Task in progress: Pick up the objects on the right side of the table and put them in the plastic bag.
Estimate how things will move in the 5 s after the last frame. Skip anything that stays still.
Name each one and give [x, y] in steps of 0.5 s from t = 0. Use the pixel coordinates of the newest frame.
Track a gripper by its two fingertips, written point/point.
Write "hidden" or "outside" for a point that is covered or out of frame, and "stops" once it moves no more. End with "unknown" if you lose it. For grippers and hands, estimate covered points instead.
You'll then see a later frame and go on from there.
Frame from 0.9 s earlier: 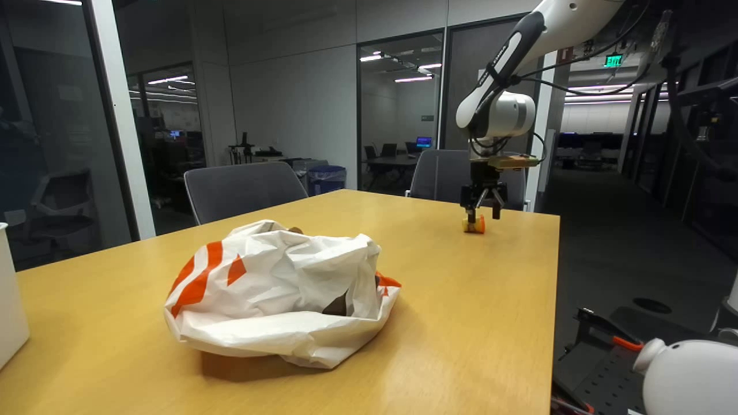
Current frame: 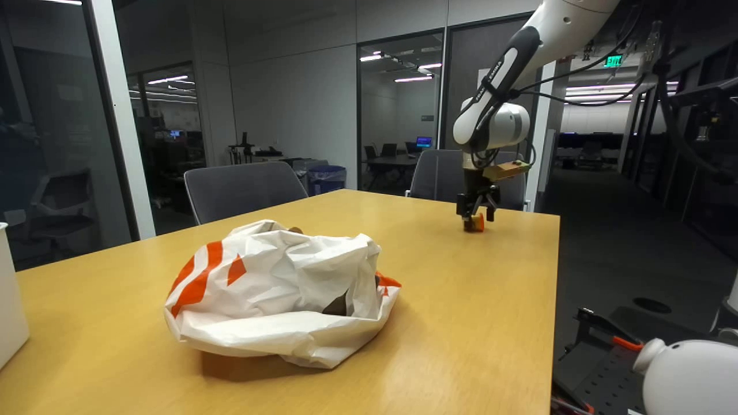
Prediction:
small orange and yellow bottle: [473, 225] [470, 224] [469, 222] [461, 220] [441, 217] [411, 223] [380, 227] [358, 220] [358, 226] hidden [333, 277]
white and orange plastic bag: [281, 294] [281, 294] [281, 294] [281, 294] [281, 294] [281, 294] [281, 294] [281, 294] [281, 294] [273, 298] [251, 303]
gripper: [490, 220]/[470, 228] [482, 225]/[471, 230] [483, 225]/[473, 229] [477, 223]/[467, 227] [458, 218]/[449, 224] [428, 223]/[421, 232] [397, 228]/[389, 240] [378, 222]/[368, 230] [376, 233]/[369, 236] [372, 268]/[368, 274] [346, 276]/[342, 287]

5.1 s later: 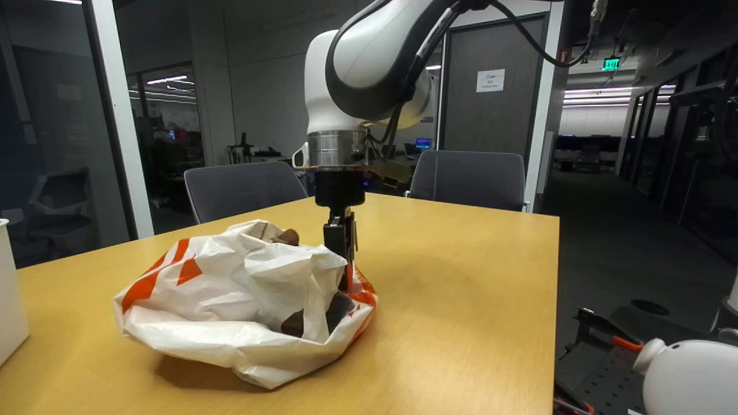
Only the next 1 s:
gripper: [346, 274]/[342, 288] [354, 267]/[343, 287] [359, 247]/[340, 268]

